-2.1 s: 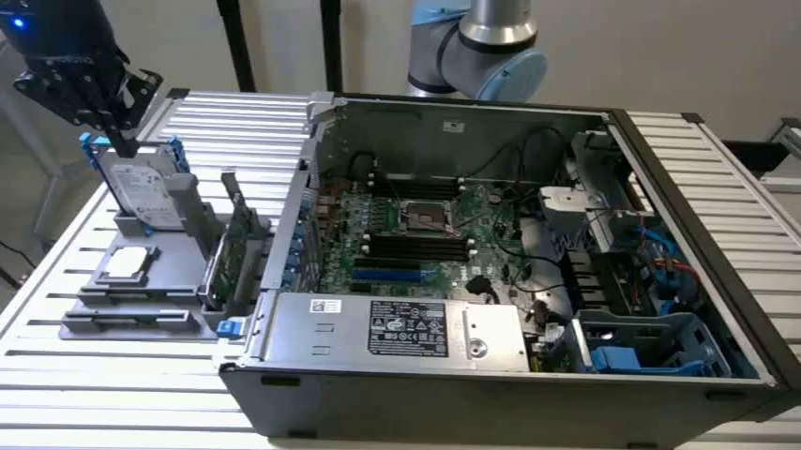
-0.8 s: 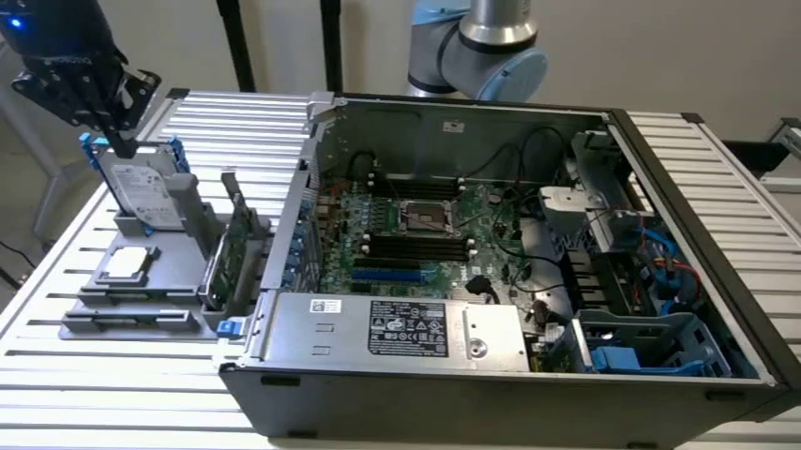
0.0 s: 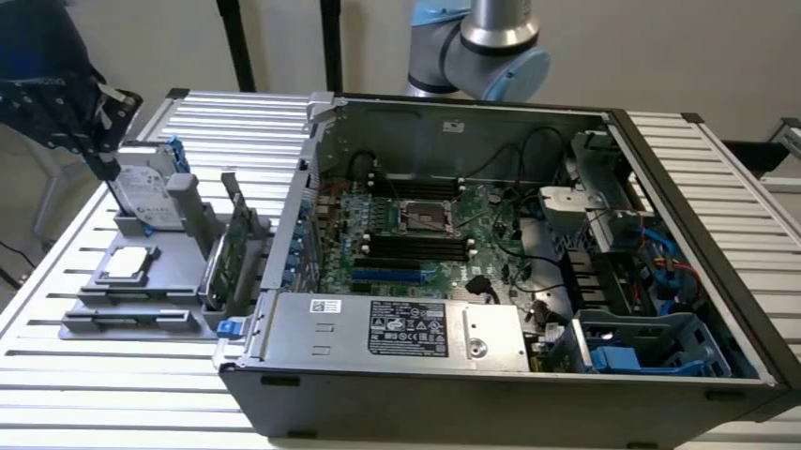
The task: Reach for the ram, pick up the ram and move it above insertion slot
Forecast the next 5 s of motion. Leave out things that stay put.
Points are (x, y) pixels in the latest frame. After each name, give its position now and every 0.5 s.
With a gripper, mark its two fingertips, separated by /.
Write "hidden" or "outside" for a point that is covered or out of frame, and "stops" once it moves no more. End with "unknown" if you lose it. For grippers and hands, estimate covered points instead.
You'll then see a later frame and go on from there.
gripper: (116, 173)/(116, 173) (104, 187)/(104, 187) (94, 200)/(93, 200) (88, 208)/(87, 208) stops

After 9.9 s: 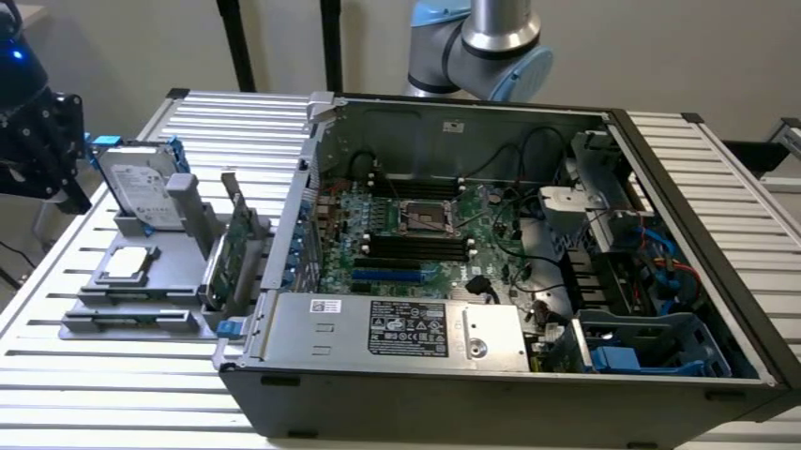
gripper: (82, 211)/(81, 211) (82, 211)/(81, 212) (85, 205)/(75, 221) (88, 207)/(75, 228) (92, 214)/(80, 234) (96, 221)/(84, 241) (100, 227)/(88, 248) (103, 235)/(91, 256) (105, 243)/(93, 264) (106, 250)/(95, 271) (108, 256)/(97, 277)

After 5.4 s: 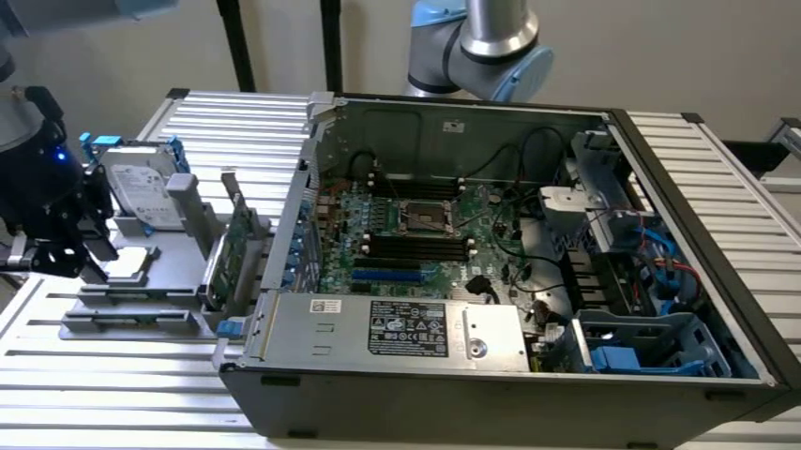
gripper: (110, 261)/(99, 282) (111, 268)/(101, 289) (113, 277)/(103, 298) (116, 283)/(106, 304) (120, 287)/(111, 308) (124, 292)/(115, 313) (127, 296)/(119, 317) (130, 301)/(122, 321) (132, 304)/(124, 324) (135, 305)/(127, 326) (137, 308)/(129, 329)

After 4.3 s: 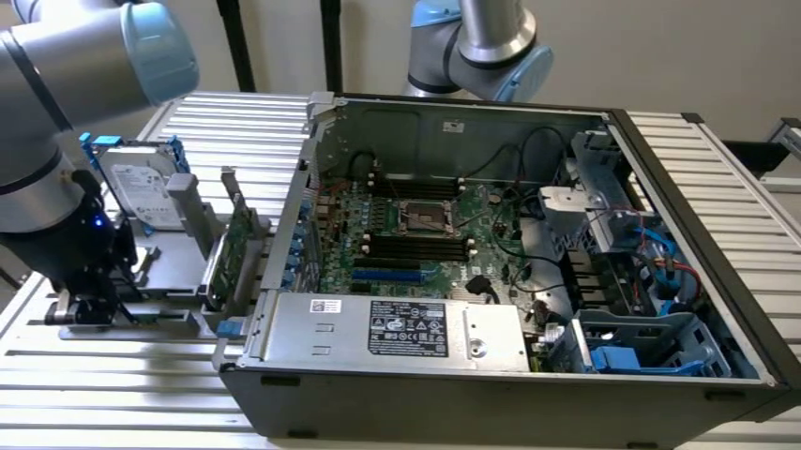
green RAM stick: (128, 320) (128, 320) (128, 320) (128, 320) (129, 318) (129, 318) (129, 318) (128, 316) (124, 310) (120, 304) (117, 298)
gripper: (134, 305)/(126, 325) (136, 307)/(128, 328) (138, 309)/(130, 330) (138, 313)/(133, 327) (136, 318)/(135, 321) (137, 318)/(136, 321) (137, 319)/(136, 321) (137, 318)/(136, 321) (136, 317)/(135, 319) (133, 312)/(132, 314) (125, 301)/(124, 304)

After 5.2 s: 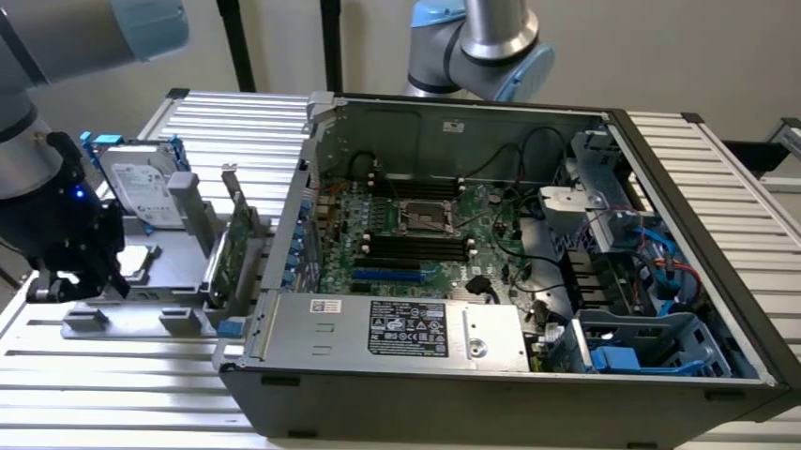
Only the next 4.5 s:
green RAM stick: (115, 295) (119, 282) (123, 268) (126, 255) (130, 241) (141, 227) (155, 212) (174, 202) (200, 197) (226, 196)
gripper: (122, 297)/(121, 299) (115, 286)/(114, 288) (117, 273)/(116, 275) (128, 259)/(127, 261) (141, 244)/(140, 246) (154, 228)/(153, 230) (172, 211)/(171, 214) (194, 199)/(193, 201) (221, 195)/(220, 197) (248, 194)/(248, 196)

